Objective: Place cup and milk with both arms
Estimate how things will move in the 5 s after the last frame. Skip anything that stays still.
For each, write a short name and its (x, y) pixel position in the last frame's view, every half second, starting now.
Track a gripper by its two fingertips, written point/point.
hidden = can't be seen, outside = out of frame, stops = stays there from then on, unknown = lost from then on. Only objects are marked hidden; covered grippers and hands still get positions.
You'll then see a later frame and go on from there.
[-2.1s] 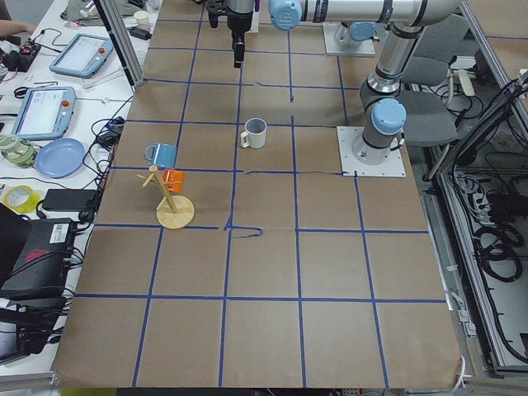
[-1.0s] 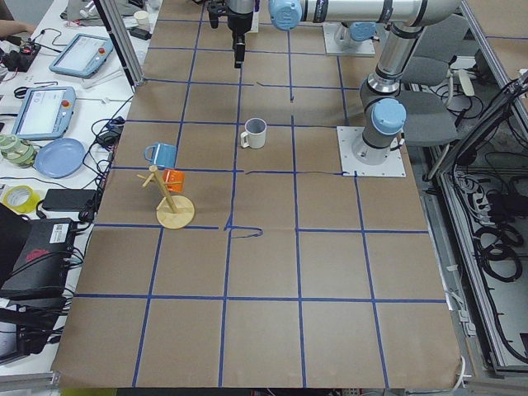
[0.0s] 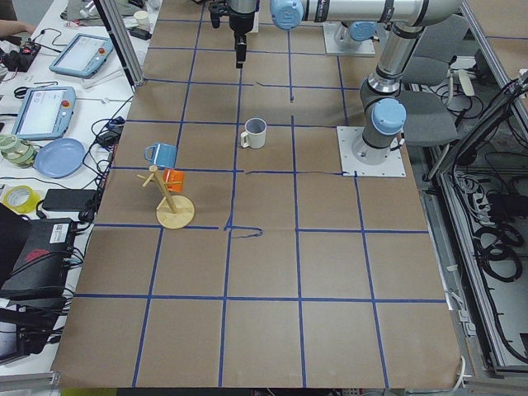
white mug: (254, 134) (254, 134) (254, 134) (254, 134) (254, 134) (254, 134) (253, 133) (249, 114) (243, 85) (243, 80) (243, 76)
robot's left gripper: (239, 69)/(238, 52) (241, 68)/(240, 52) (244, 76)/(244, 59) (248, 115)/(247, 97) (257, 138)/(257, 121) (257, 143)/(256, 127) (256, 139)/(256, 134) (248, 123)/(248, 122) (246, 88)/(245, 87) (245, 74)/(245, 74) (245, 76)/(245, 74)

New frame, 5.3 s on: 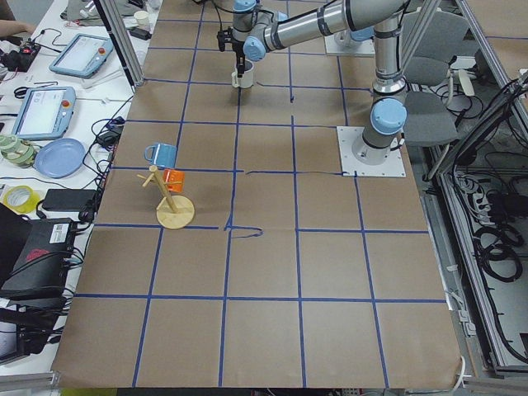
robot's left gripper: (241, 77)/(240, 69) (227, 77)/(228, 64) (231, 81)/(232, 64) (239, 69)/(240, 52) (242, 64)/(242, 47) stops
robot's right gripper: outside outside outside (251, 2)/outside (254, 3)/outside outside (247, 0)/outside outside outside outside outside

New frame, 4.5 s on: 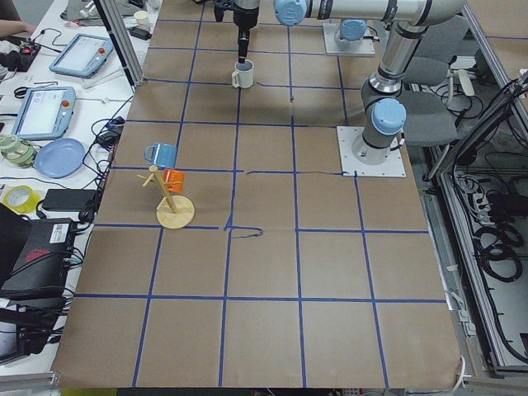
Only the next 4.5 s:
blue and white milk carton: (250, 11) (249, 13) (249, 15) (248, 22) (247, 34) (246, 44) (246, 47) stops
robot's right gripper: outside outside outside (243, 3)/(244, 3) (242, 16)/(242, 16) (243, 25)/(243, 25) (244, 28)/(244, 28) (243, 30)/(243, 30) (243, 32)/(244, 28) (240, 24)/(241, 17)

